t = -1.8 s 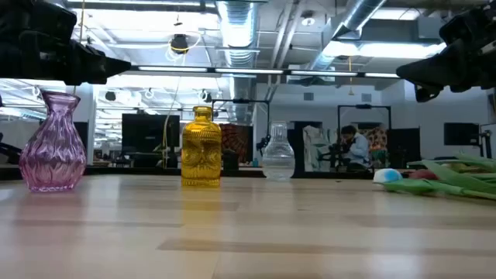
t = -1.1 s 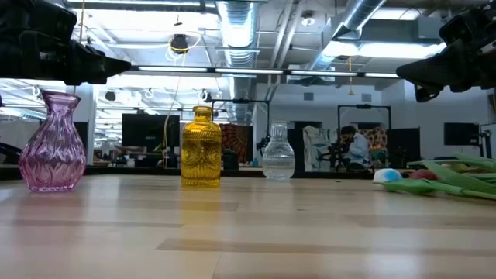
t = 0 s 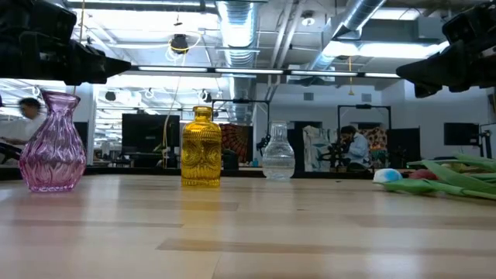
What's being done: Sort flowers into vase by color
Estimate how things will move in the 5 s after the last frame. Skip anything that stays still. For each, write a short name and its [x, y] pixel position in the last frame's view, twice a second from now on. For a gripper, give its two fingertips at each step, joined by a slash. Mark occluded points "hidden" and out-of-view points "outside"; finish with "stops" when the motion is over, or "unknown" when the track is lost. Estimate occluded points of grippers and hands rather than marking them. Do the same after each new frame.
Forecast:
red tulip: [470, 164] [470, 164] [470, 164] [470, 164] [470, 164] [470, 164] [470, 164] [470, 164] [471, 163] [471, 162] [473, 129]
robot's right gripper: [397, 73]/[396, 74] [391, 47]/[389, 50] [391, 34]/[383, 56] [369, 36]/[370, 54] [382, 65]/[395, 83] [404, 115]/[424, 123] [408, 147]/[431, 146] [415, 168]/[437, 162] [421, 173]/[432, 170] [425, 171]/[426, 171] [384, 127]/[386, 127]

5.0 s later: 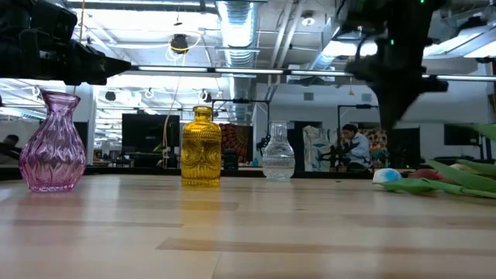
red tulip: [473, 129] [437, 93] [368, 79] [338, 51] [328, 43] [319, 41] [312, 39] stops
robot's left gripper: [129, 69]/[129, 69] [129, 59]/[129, 59] [127, 26]/[125, 24] [147, 24]/[145, 24] [209, 33]/[207, 36] [256, 40]/[253, 48] [293, 50]/[290, 59] [303, 39]/[300, 50] [308, 53]/[305, 64] [307, 55]/[307, 56] [307, 56]/[307, 56]
robot's right gripper: [384, 127]/[386, 127] [337, 64]/[339, 65] [306, 37]/[307, 38] [297, 57]/[298, 58] [283, 73]/[284, 75] [275, 84]/[276, 86] [274, 81]/[275, 83] [273, 80]/[274, 82] stops

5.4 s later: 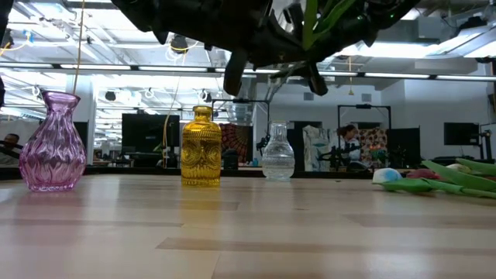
red tulip: [308, 37] [295, 41] [287, 41] [289, 45] [288, 63] [286, 80] [285, 94] stops
robot's left gripper: [307, 56]/[307, 56] [304, 31]/[304, 31] [285, 29]/[285, 29] [293, 37]/[293, 37] [291, 57]/[291, 57] [283, 77]/[285, 76] [270, 94]/[276, 93] [247, 95]/[251, 94] [238, 98]/[238, 99] [230, 89]/[230, 88] [230, 88]/[230, 88]
robot's right gripper: [265, 63]/[270, 76] [288, 36]/[290, 48] [298, 18]/[299, 31] [293, 20]/[293, 33] [293, 16]/[292, 29] [299, 7]/[297, 20] [317, 1]/[315, 15] [343, 27]/[342, 43] [377, 81]/[384, 93] [423, 143]/[434, 146] [458, 185]/[467, 181]

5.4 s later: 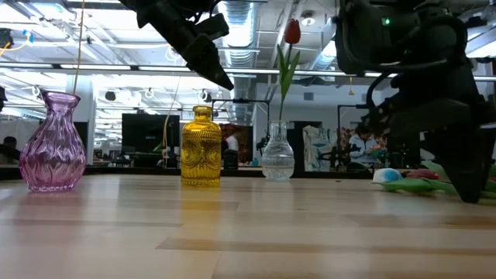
blue and white tulip: [436, 186] [380, 140] [324, 94] [268, 48] [253, 37] [251, 37] [252, 38] [253, 39] [249, 34] [229, 26] [196, 24]
robot's left gripper: [230, 88]/[230, 88] [227, 75]/[226, 74] [209, 38]/[205, 31] [208, 33]/[201, 24] [231, 6]/outside [252, 2]/outside [260, 4]/outside [260, 2]/outside [260, 2]/[260, 2] outside outside
robot's right gripper: [477, 202]/[482, 198] [459, 186]/[460, 185] [337, 102]/[338, 103] [261, 43]/[261, 44] [246, 11]/[246, 13] [245, 9]/[245, 10] [245, 9]/[246, 11] [247, 15]/[247, 16] [246, 13]/[248, 18] [256, 28]/[259, 40] [260, 37]/[263, 47]

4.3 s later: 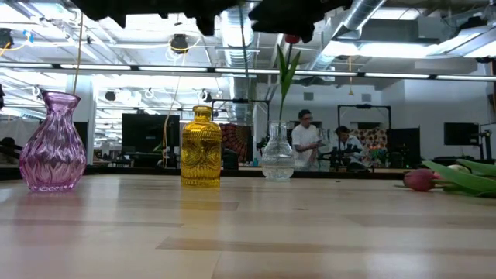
blue and white tulip: [243, 27] [209, 25] [194, 28] [198, 47] [194, 62] [190, 74] [188, 78] stops
robot's left gripper: outside outside outside outside [212, 33]/[213, 30] [201, 51]/[200, 48] [179, 46]/[176, 43] [148, 55]/[143, 51] [146, 71]/[141, 67] stops
robot's right gripper: [251, 17]/[254, 29] [259, 36]/[262, 47] [261, 39]/[264, 49] [261, 39]/[264, 50] [261, 39]/[265, 51] [303, 60]/[307, 73] [337, 71]/[342, 84] [392, 100]/[400, 108] [460, 126]/[470, 128] [494, 158]/outside [494, 169]/outside

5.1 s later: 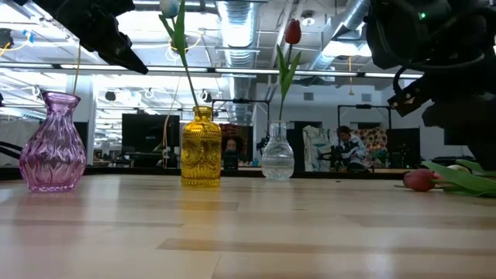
pink and yellow tulip: [474, 176] [474, 176] [473, 177] [464, 171] [439, 130] [383, 79] [325, 50] [291, 37] [276, 30] [255, 27] [227, 27]
robot's left gripper: [146, 72]/[141, 67] [146, 72]/[141, 67] [146, 72]/[141, 67] [146, 72]/[141, 67] [151, 63]/[146, 57] [152, 54]/[143, 45] [154, 32]/[142, 18] outside outside outside outside
robot's right gripper: [494, 169]/outside outside outside [494, 175]/outside [418, 121]/[418, 121] [342, 58]/[342, 59] outside outside outside outside outside

